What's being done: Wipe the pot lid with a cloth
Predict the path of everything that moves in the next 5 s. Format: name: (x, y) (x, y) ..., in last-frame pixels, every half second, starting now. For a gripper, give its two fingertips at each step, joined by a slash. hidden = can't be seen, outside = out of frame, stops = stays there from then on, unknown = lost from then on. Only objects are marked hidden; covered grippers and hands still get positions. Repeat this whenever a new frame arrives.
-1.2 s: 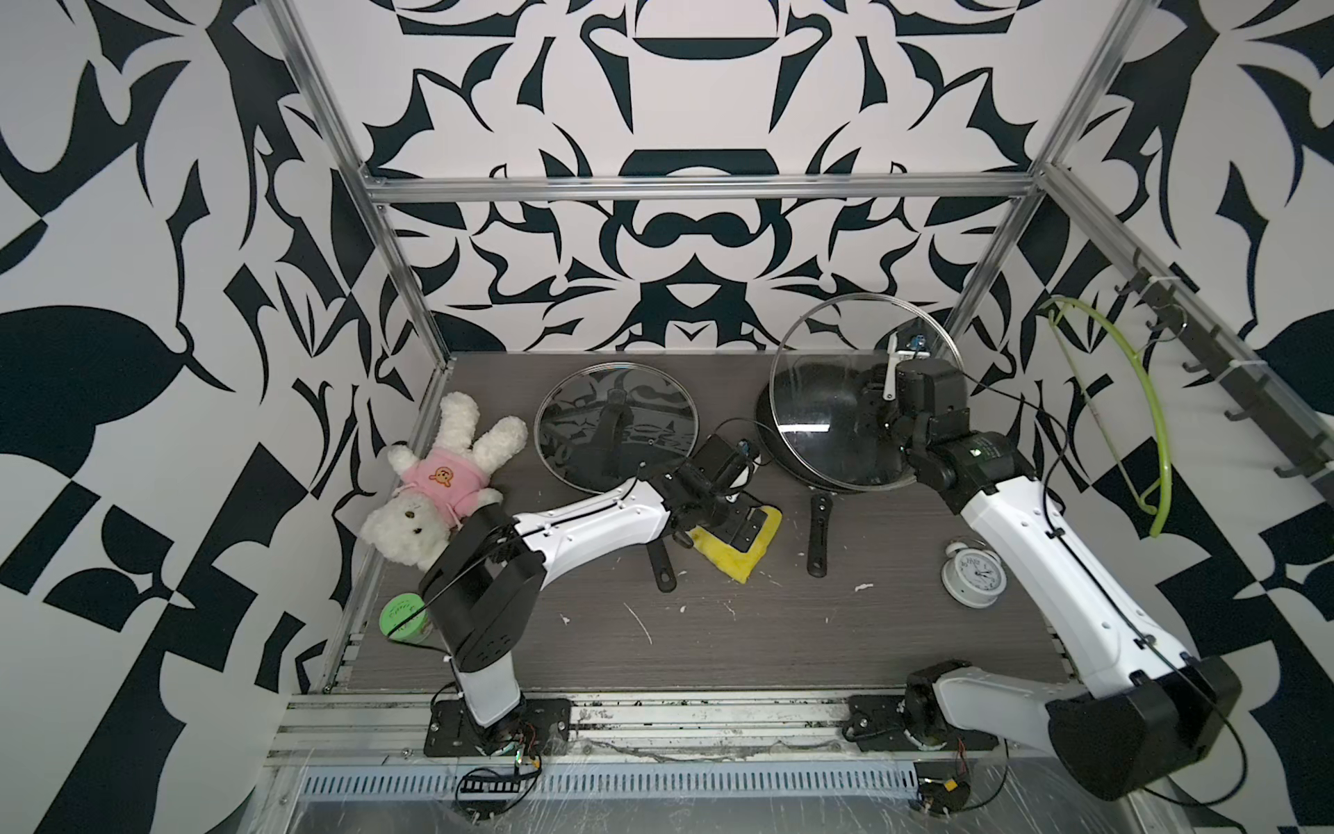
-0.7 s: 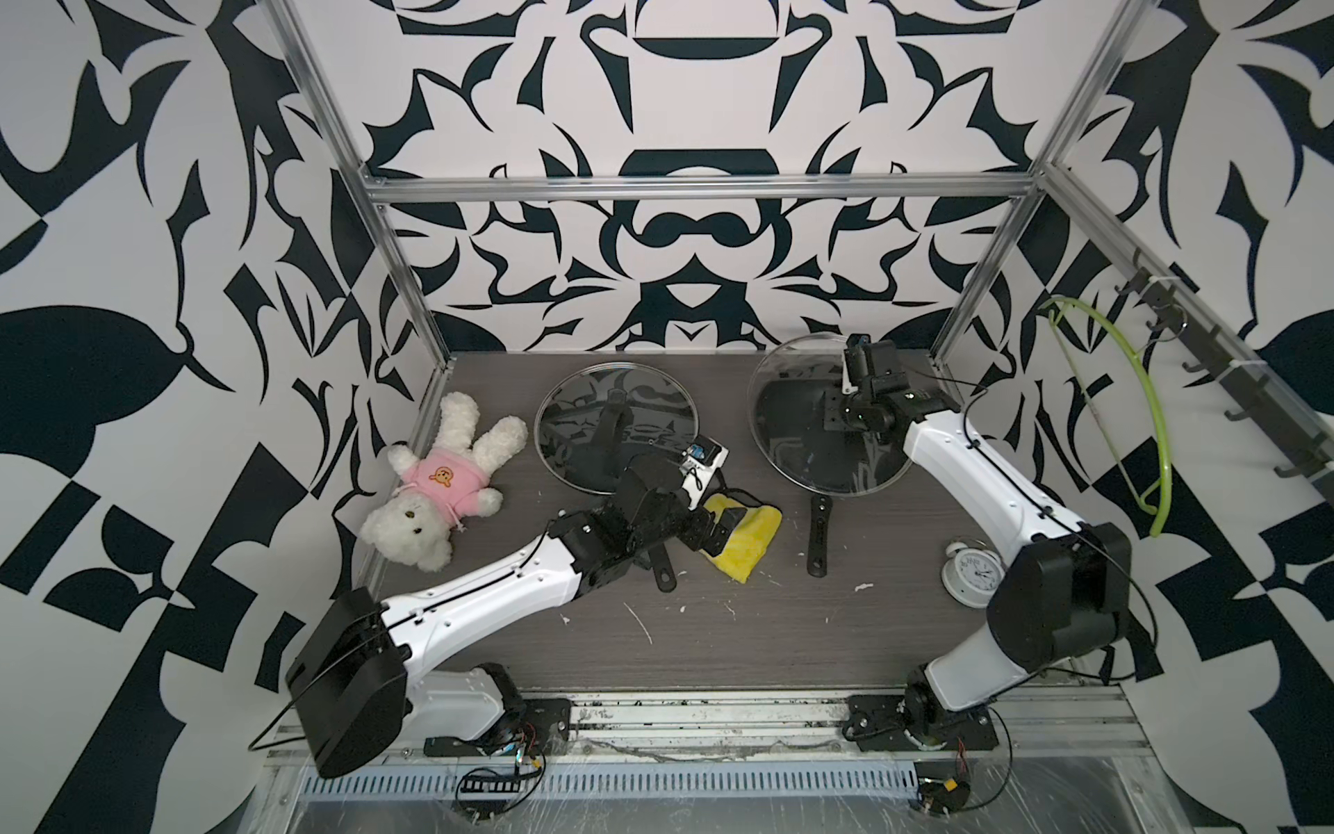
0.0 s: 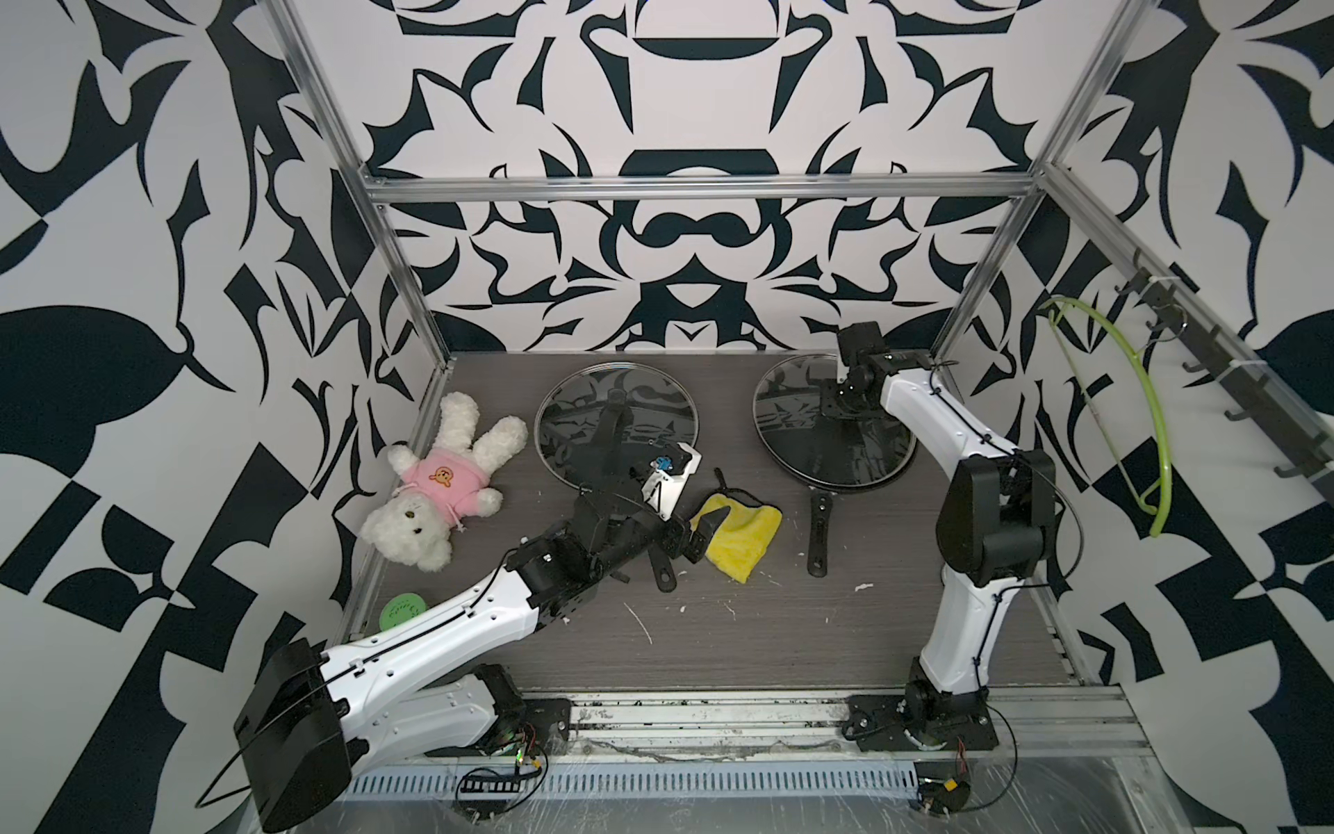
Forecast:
left gripper: (698, 559)/(727, 511) (682, 550)/(706, 501) (674, 550)/(695, 504) (669, 548)/(689, 501) (651, 543)/(665, 498) (612, 549)/(612, 507) (569, 540)/(562, 495) (543, 528)/(537, 485) (544, 519)/(540, 479) (549, 513)/(545, 478) (554, 507)/(550, 477)
right gripper: (827, 415)/(827, 396) (827, 417)/(827, 399) (827, 419)/(827, 400) (825, 419)/(825, 400) (828, 419)/(828, 397) (845, 443)/(845, 412) (863, 490)/(861, 460) (858, 507)/(861, 478) (849, 512)/(853, 484) (847, 505)/(850, 479) (844, 498)/(846, 473)

